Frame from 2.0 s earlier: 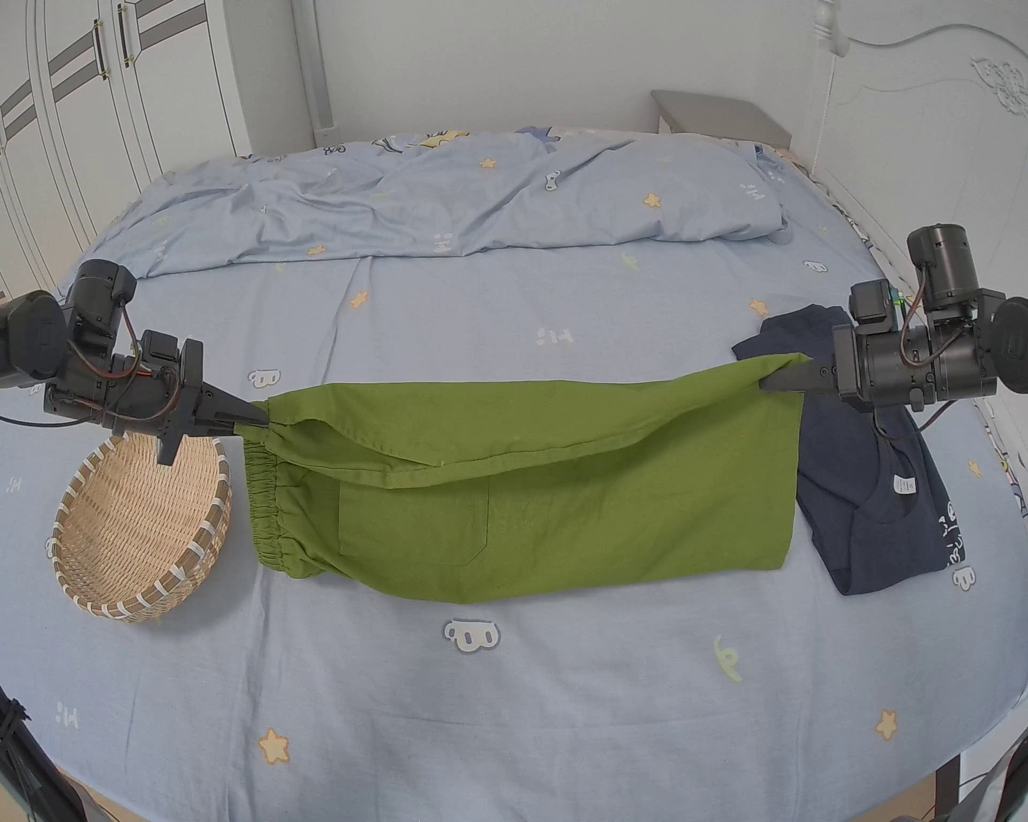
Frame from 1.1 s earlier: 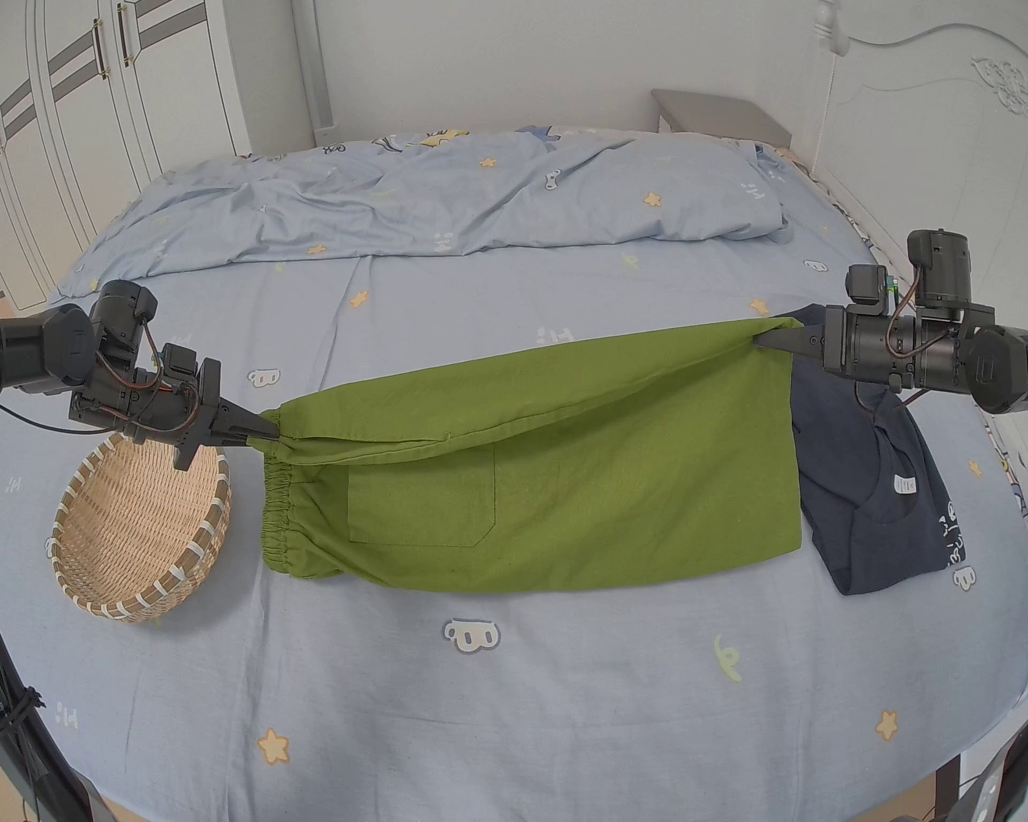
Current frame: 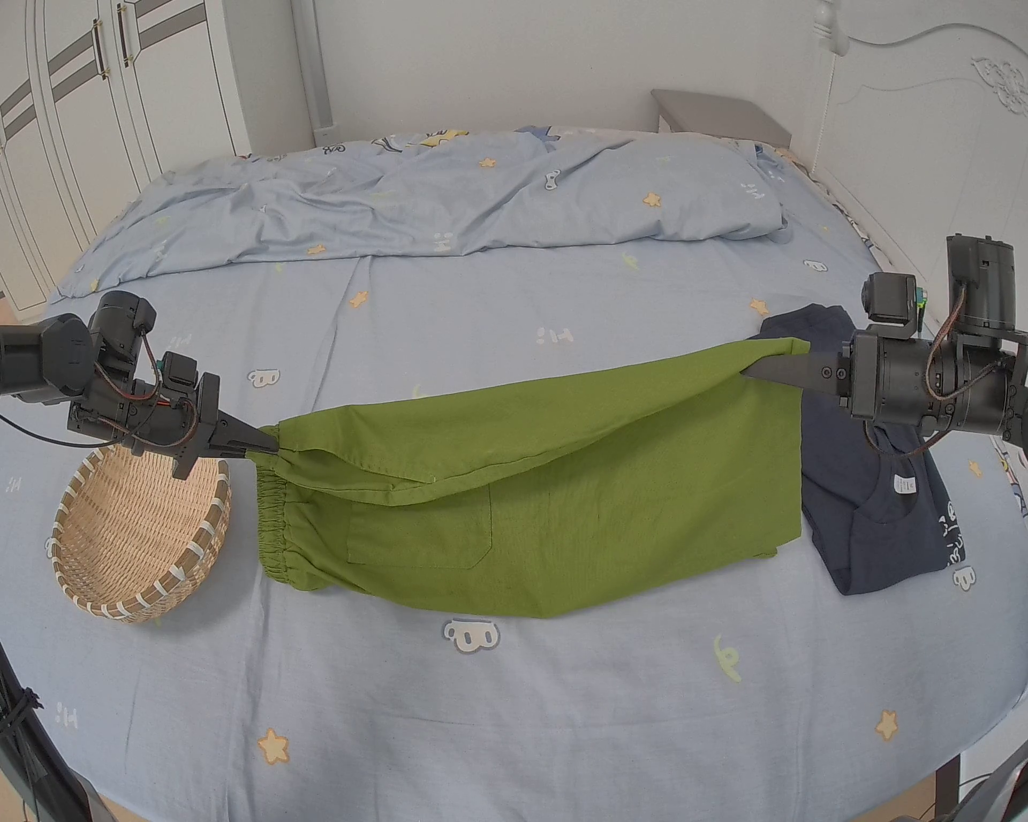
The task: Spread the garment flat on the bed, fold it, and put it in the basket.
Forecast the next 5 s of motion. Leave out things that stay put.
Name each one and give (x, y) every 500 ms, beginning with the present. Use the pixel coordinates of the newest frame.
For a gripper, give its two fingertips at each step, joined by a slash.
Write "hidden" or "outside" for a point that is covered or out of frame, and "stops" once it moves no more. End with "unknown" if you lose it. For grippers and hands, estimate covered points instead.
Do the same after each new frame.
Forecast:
green shorts: (541, 488) (541, 475) (533, 474) (529, 478) (527, 484) stops
robot's left gripper: (266, 446)/(270, 441) (258, 437)/(261, 432) (262, 427)/(266, 423) (269, 418)/(273, 413) (278, 426)/(281, 422) (273, 453)/(309, 408) (311, 448)/(349, 402) (319, 400)/(354, 347) (307, 408)/(343, 349) (274, 463)/(307, 408) (275, 509)/(311, 465)
robot's right gripper: (738, 368)/(740, 368) (751, 341)/(754, 341) (744, 345)/(747, 346) (738, 363)/(741, 365) (727, 385)/(730, 386) (700, 393)/(734, 405) (699, 395)/(732, 407) (691, 399)/(725, 408) (675, 464)/(716, 470) (690, 525)/(734, 531) (717, 517)/(760, 527)

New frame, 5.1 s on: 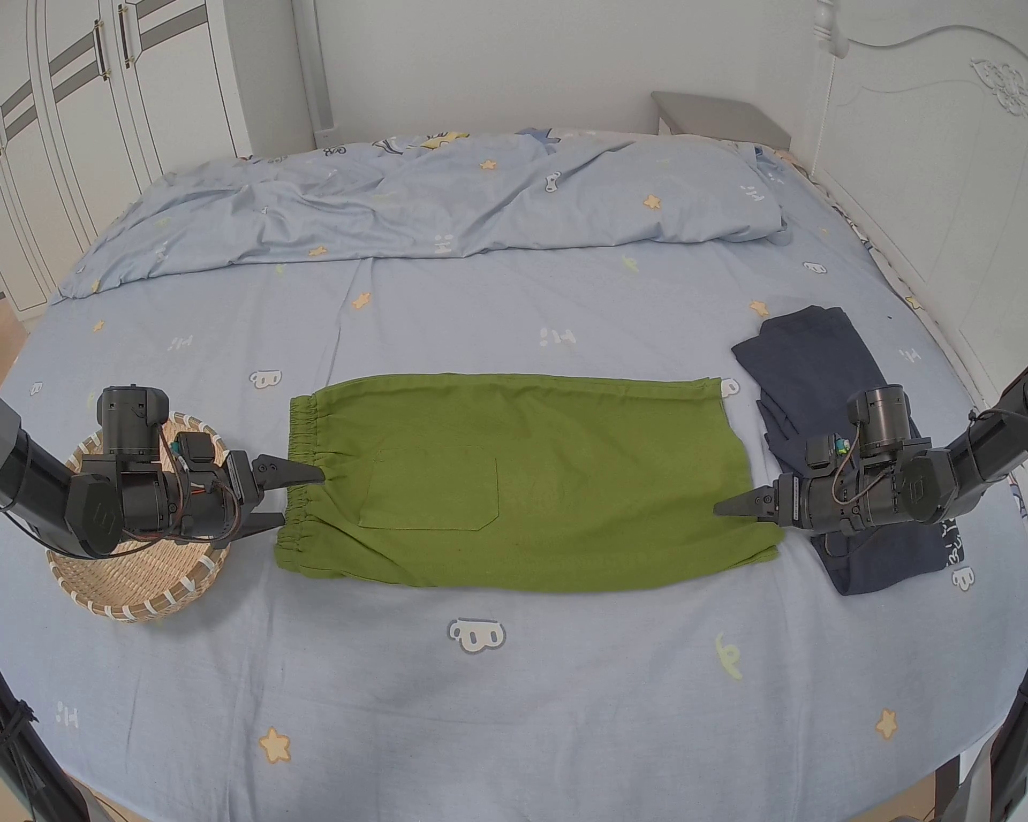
woven wicker basket: (141, 519) (130, 511) (118, 504) (120, 506) (125, 511) stops
robot's left gripper: (277, 514)/(314, 472) (280, 529)/(320, 497) (289, 541)/(332, 512) (277, 533)/(318, 503) (292, 520)/(330, 486) (313, 527)/(342, 488) (319, 509)/(323, 502) (306, 499)/(309, 491) stops
robot's right gripper: (717, 518)/(759, 528) (714, 521)/(757, 530) (712, 523)/(755, 532) (712, 525)/(755, 533) (711, 527)/(754, 535) (709, 528)/(752, 536) (710, 526)/(753, 534) (736, 501)/(777, 514) (703, 530)/(744, 541) (679, 552)/(717, 564) (698, 541)/(725, 562)

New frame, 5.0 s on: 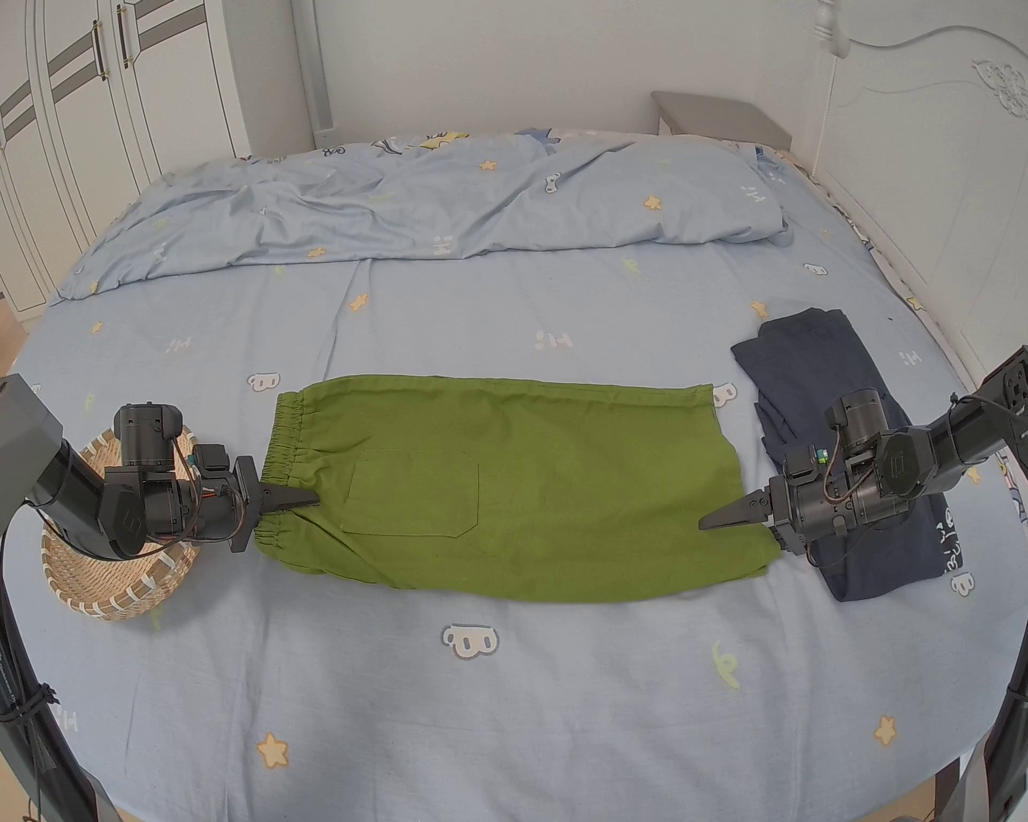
green shorts: (509, 488) (514, 489) (517, 507) (517, 596) (517, 685) (488, 699) (451, 694) (428, 686) (445, 680) (494, 683) (540, 693)
robot's left gripper: (307, 500)/(310, 493) (307, 500)/(310, 493) (301, 514)/(305, 506) (288, 589)/(293, 583) (267, 712)/(272, 710) (251, 714)/(257, 712) (202, 685)/(208, 683) (159, 643)/(167, 644) (213, 628)/(224, 632) (383, 631)/(399, 641) (541, 712)/(559, 724)
robot's right gripper: (698, 541)/(725, 562) (721, 543)/(724, 545) (751, 516)/(753, 518) (771, 640)/(773, 641) (775, 741)/(778, 741) (763, 752)/(792, 743) (786, 647)/(823, 632) (810, 583)/(845, 564) (810, 588)/(845, 568) (806, 600)/(842, 577) (800, 605)/(837, 583)

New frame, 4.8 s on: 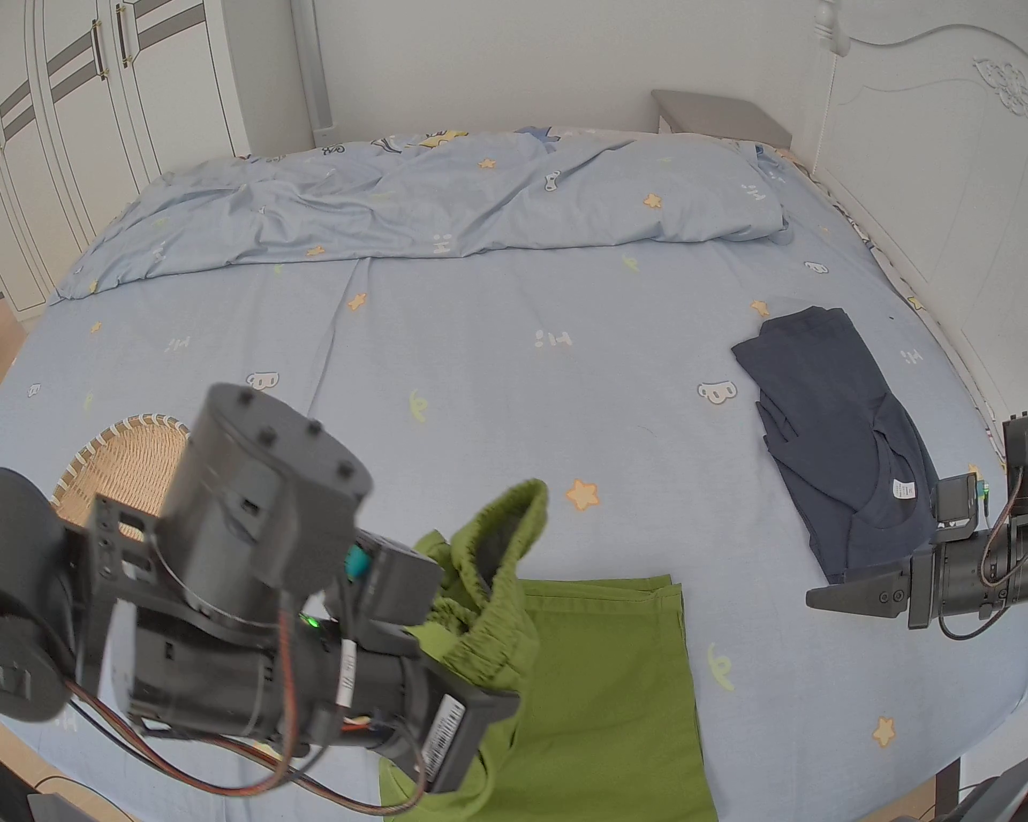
green shorts: (535, 689) (548, 698) (554, 706) (554, 706) (554, 706) (554, 706) (556, 707) (562, 709) (567, 710) (570, 710) (556, 700)
robot's left gripper: (493, 679)/(511, 691) (568, 708)/(587, 718) (590, 698)/(701, 740) (544, 640)/(664, 647) (377, 630)/(446, 609) (385, 670)/(448, 654) (405, 690)/(467, 676) (414, 694)/(475, 680) (436, 714)/(499, 708) (475, 722)/(524, 715) (496, 711)/(502, 710)
robot's right gripper: (804, 601)/(841, 579) (797, 608)/(835, 586) (796, 610)/(834, 588) (773, 642)/(811, 611) (674, 750)/(714, 689) outside/(669, 764) outside/(624, 790) outside/(653, 811) outside/(668, 795) outside/(671, 800) (633, 809)/(675, 760)

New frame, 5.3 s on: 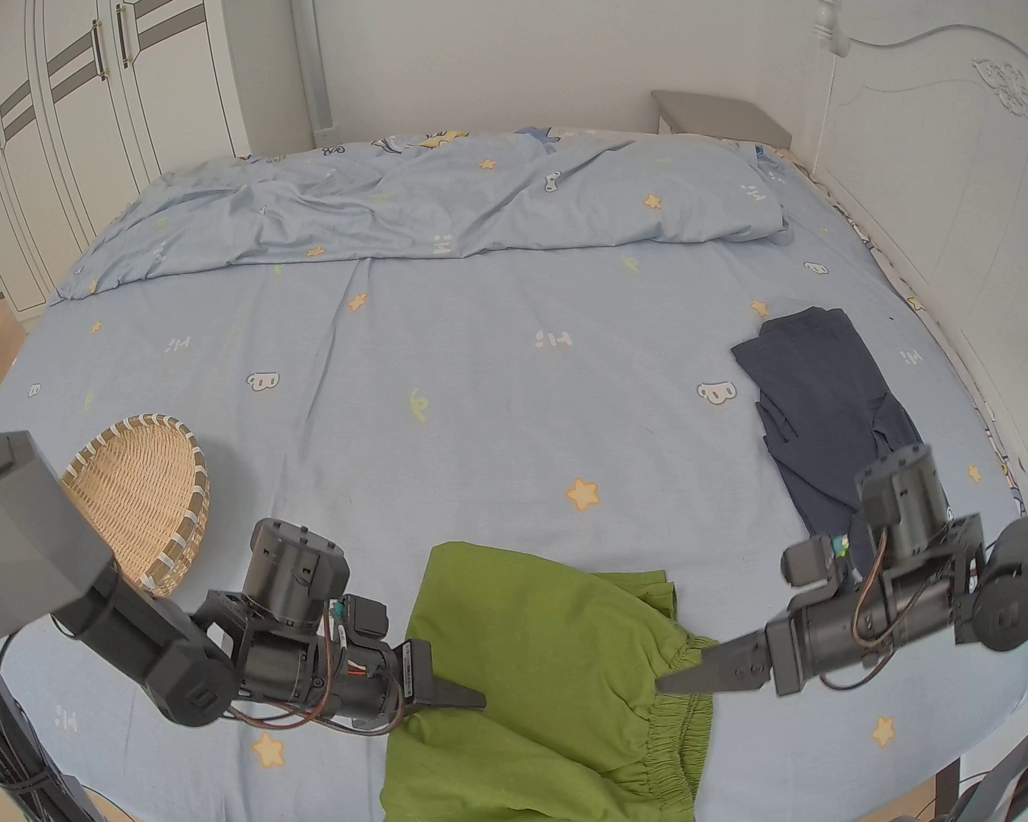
green shorts: (546, 694) (463, 618) (432, 594) (402, 570) (407, 572) (394, 543) (349, 458) (291, 461) (276, 502) (265, 528) (262, 536)
woven wicker basket: (125, 517) (125, 517) (151, 521) (177, 525) (228, 536) (251, 543) (251, 544) (245, 545) (233, 547) (223, 553) (216, 559)
robot's left gripper: (472, 697)/(478, 694) (412, 581)/(418, 579) (358, 527)/(364, 524) (362, 530)/(368, 527) (381, 544)/(387, 542) (373, 507)/(379, 508) (309, 371)/(315, 371) (230, 405)/(235, 403) (203, 486)/(207, 481) (217, 567)/(222, 564) (231, 586)/(237, 583)
robot's right gripper: (653, 690)/(698, 659) (720, 536)/(758, 530) (732, 512)/(768, 509) (727, 520)/(764, 514) (721, 531)/(758, 523) (722, 535)/(758, 524) (725, 526)/(761, 517) (728, 521)/(763, 514) (728, 527)/(763, 518) (727, 533)/(763, 523) (724, 537)/(760, 526)

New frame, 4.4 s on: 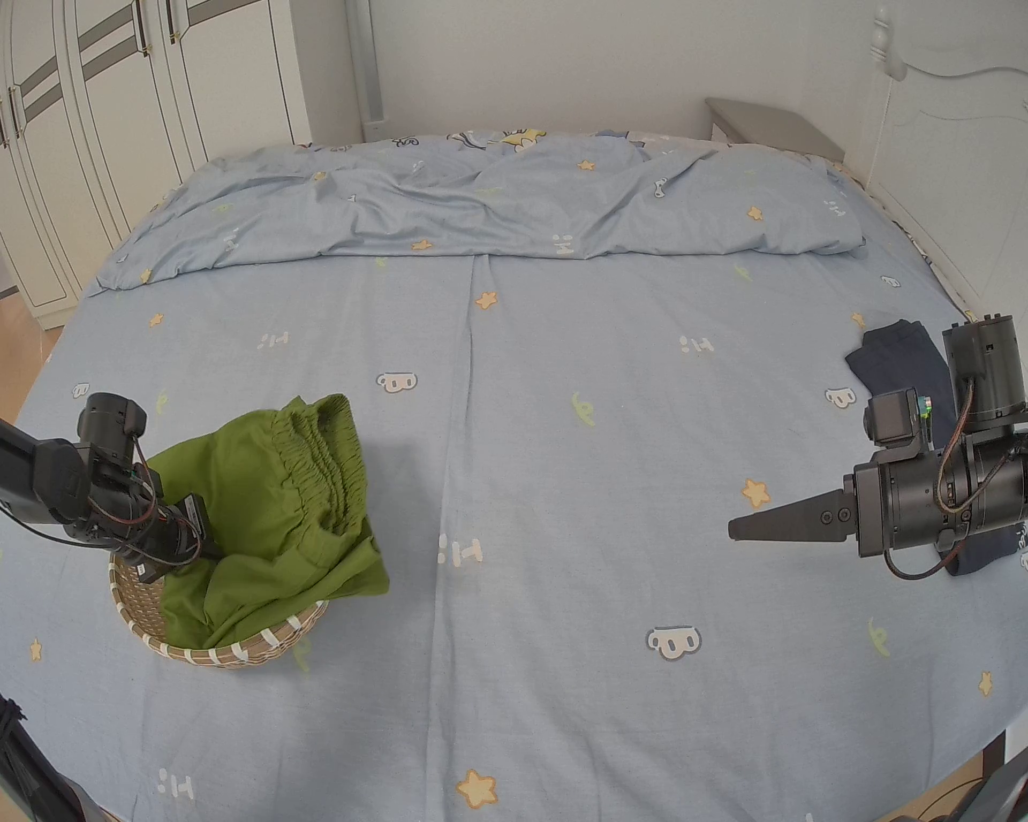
robot's left gripper: (211, 554)/(216, 551) (229, 585)/(235, 582) (191, 572)/(250, 546) (155, 516)/(219, 484) (139, 468)/(206, 432) (51, 532)/(116, 550) (41, 672)/(102, 699) (45, 684)/(118, 728) (50, 689)/(125, 734) stops
robot's right gripper: (727, 532)/(763, 522) (724, 537)/(760, 526) (723, 538)/(760, 526) (724, 538)/(760, 526) (764, 533)/(794, 510) (936, 672)/(947, 589) (946, 758)/(977, 682) (943, 734)/(986, 681) (979, 679)/outside (997, 658)/outside (969, 687)/(1022, 650)

